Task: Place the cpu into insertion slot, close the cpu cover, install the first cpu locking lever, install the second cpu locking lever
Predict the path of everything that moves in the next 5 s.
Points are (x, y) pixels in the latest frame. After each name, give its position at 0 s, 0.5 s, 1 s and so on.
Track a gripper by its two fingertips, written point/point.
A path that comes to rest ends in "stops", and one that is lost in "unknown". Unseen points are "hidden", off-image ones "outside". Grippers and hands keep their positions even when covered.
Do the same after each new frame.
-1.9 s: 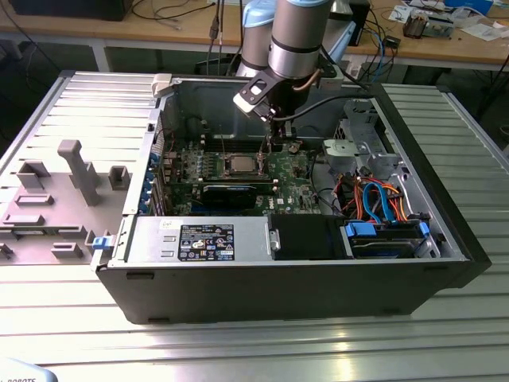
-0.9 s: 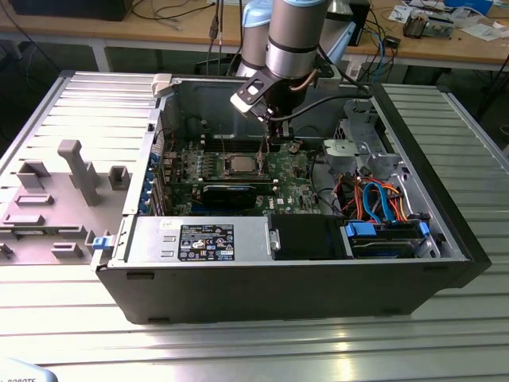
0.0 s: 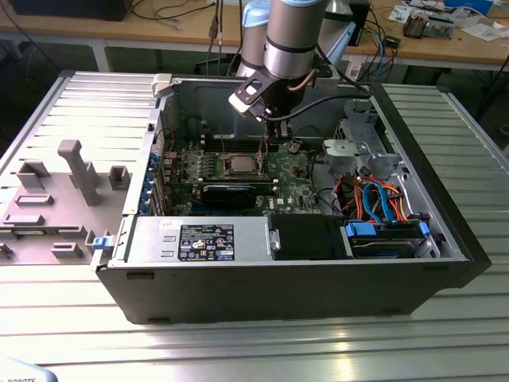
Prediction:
metal CPU socket cover: (259, 158) (259, 158) (256, 159) (249, 161) (243, 163) stops
metal CPU locking lever: (262, 157) (262, 157) (261, 157) (260, 157) (259, 158) (256, 159) (253, 160) (251, 162) (248, 164) (245, 168) (242, 169)
gripper: (272, 151)/(272, 150) (271, 151)/(271, 150) (270, 151)/(270, 150) (268, 151)/(268, 150) (265, 151)/(265, 150) (261, 151)/(261, 150) (259, 151)/(259, 151) (250, 155)/(249, 155) (243, 158)/(243, 157) (238, 159)/(238, 159) (233, 161)/(233, 161)

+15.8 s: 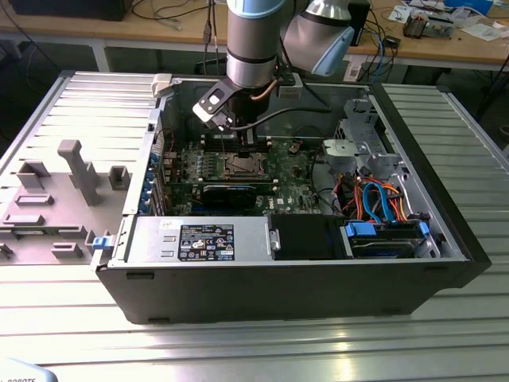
gripper: (243, 157)/(243, 157) (243, 156)/(243, 156) (243, 156)/(243, 156) (243, 155)/(243, 155) (243, 155)/(243, 154) (243, 155)/(243, 155) (243, 154)/(243, 154) (243, 151)/(243, 150) (243, 149)/(243, 149) stops

